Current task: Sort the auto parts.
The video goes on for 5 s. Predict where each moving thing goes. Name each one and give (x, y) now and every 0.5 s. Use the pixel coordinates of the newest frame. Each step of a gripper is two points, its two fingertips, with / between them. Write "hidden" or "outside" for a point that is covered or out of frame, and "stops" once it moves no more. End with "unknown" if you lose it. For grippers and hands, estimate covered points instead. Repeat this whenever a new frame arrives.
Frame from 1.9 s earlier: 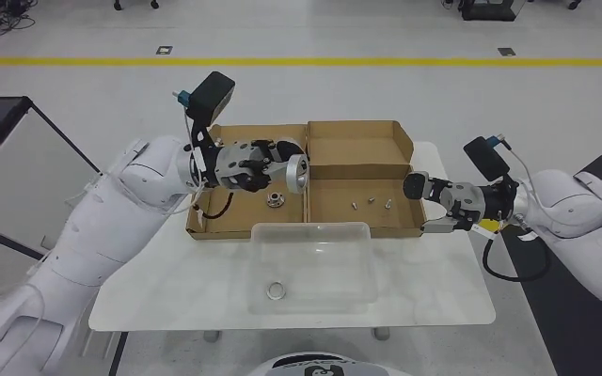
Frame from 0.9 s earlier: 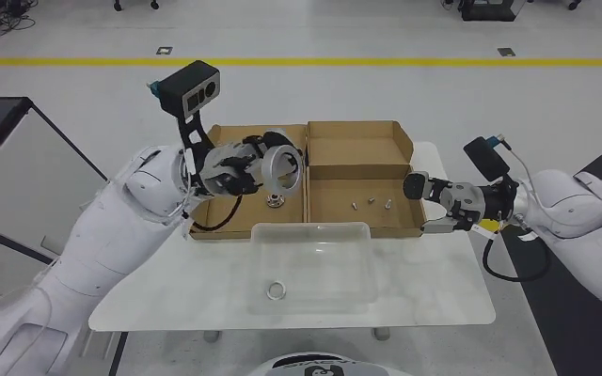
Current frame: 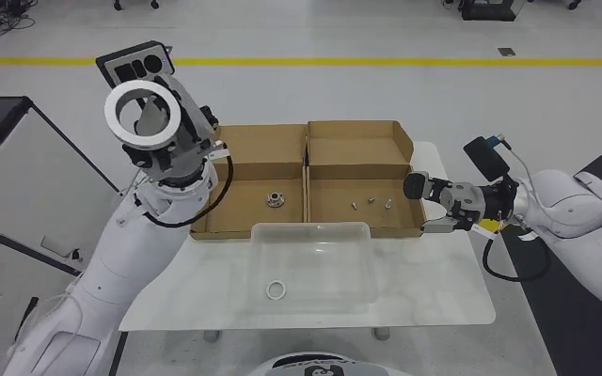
silver metal ring: (143, 115) (260, 154) (230, 149) (231, 149) (224, 155) (178, 143) (197, 138) (278, 118) (289, 120) (289, 141) (282, 139)
robot's left gripper: (173, 98)/(171, 98) (276, 140)/(275, 141) (230, 123)/(228, 124) (272, 139)/(271, 140) (228, 131)/(226, 132) (206, 123)/(204, 125) (219, 113)/(217, 114) (288, 109)/(287, 109) (292, 117)/(293, 117) (284, 137)/(285, 137) (280, 133)/(280, 133)

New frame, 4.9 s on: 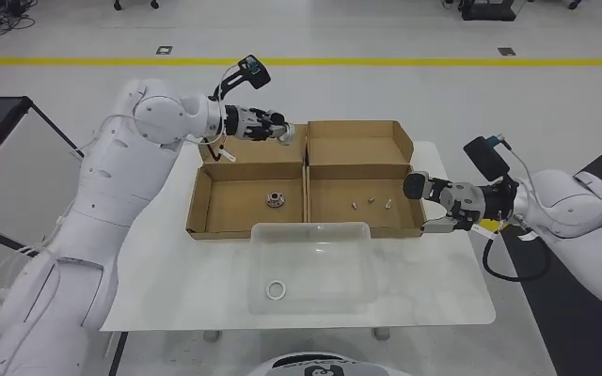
silver metal ring: (287, 134) (264, 157) (255, 162) (255, 170) (253, 191) (254, 197) (255, 199) stops
robot's left gripper: (284, 129)/(284, 129) (262, 153)/(263, 153) (252, 159)/(253, 159) (249, 166)/(250, 167) (251, 188)/(251, 188) (250, 194)/(250, 195) (244, 189)/(257, 203) (234, 164)/(263, 192) (241, 136)/(265, 171) (259, 174)/(274, 226) (255, 197)/(264, 253)

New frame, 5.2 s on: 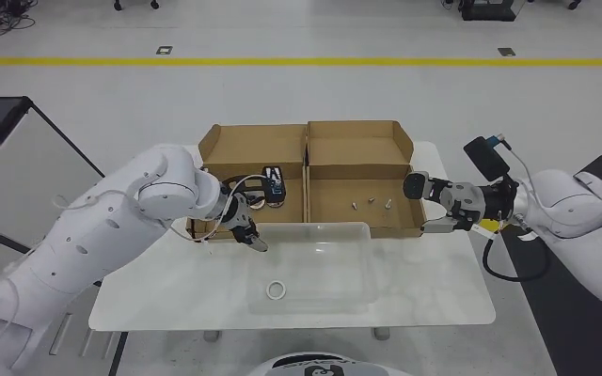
robot's left gripper: (255, 197)/(264, 253) (267, 215)/(271, 273) (274, 233)/(278, 291) (288, 245)/(286, 303) (289, 253)/(286, 303) (287, 260)/(284, 309) (284, 265)/(283, 303) (281, 269)/(280, 298) (289, 273)/(288, 301) (284, 271)/(284, 298) (288, 276)/(287, 300)

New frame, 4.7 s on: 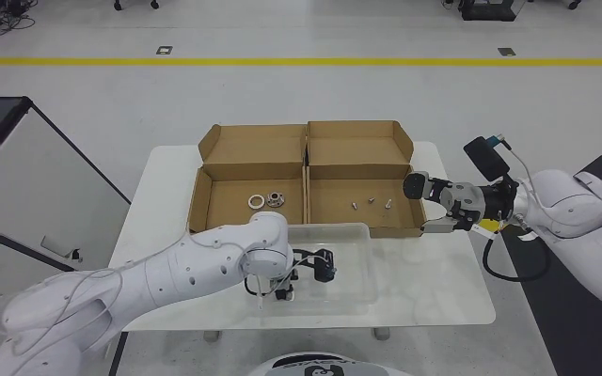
silver metal ring: (284, 292) (285, 292) (293, 288) (297, 283) (298, 260) (298, 233) (296, 229) (252, 216) (139, 183) (181, 161) (229, 175)
robot's left gripper: (287, 275)/(286, 301) (288, 278)/(287, 302) (292, 283)/(292, 284) (296, 275)/(296, 275) (310, 242)/(311, 243) (308, 222)/(308, 223) (311, 217)/(310, 218) (287, 202)/(286, 204) (140, 155)/(137, 156) (208, 140)/(206, 141) (252, 157)/(250, 159)

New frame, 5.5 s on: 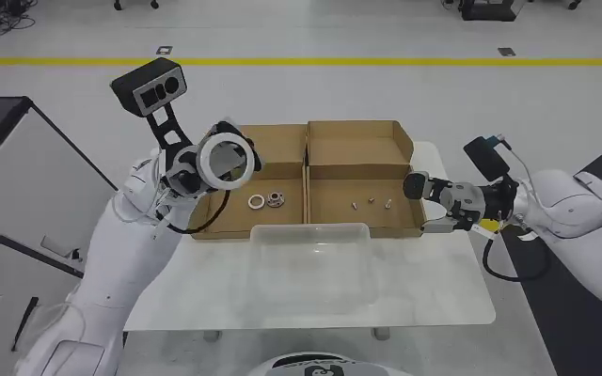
silver metal ring: (226, 162) (196, 160) (179, 155) (226, 144) (264, 119) (277, 142) (268, 158) (253, 170) (241, 181) (242, 184) (238, 189)
robot's left gripper: (247, 144)/(246, 146) (243, 154)/(242, 155) (208, 139)/(205, 140) (251, 123)/(249, 124) (273, 116)/(273, 116) (279, 137)/(280, 138) (262, 150)/(262, 151) (249, 165)/(250, 166) (236, 178)/(237, 179) (239, 180)/(240, 181) (229, 191)/(230, 192)

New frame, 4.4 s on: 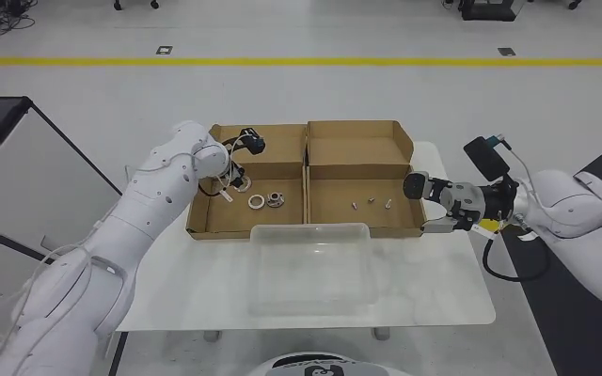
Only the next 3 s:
silver metal ring: (243, 183) (239, 188) (235, 193) (234, 198) (240, 200) stops
robot's left gripper: (238, 179)/(239, 180) (229, 191)/(229, 191) (230, 193)/(230, 193) (220, 181)/(240, 204) (214, 155)/(246, 187) (248, 156)/(270, 206) (249, 174)/(261, 243)

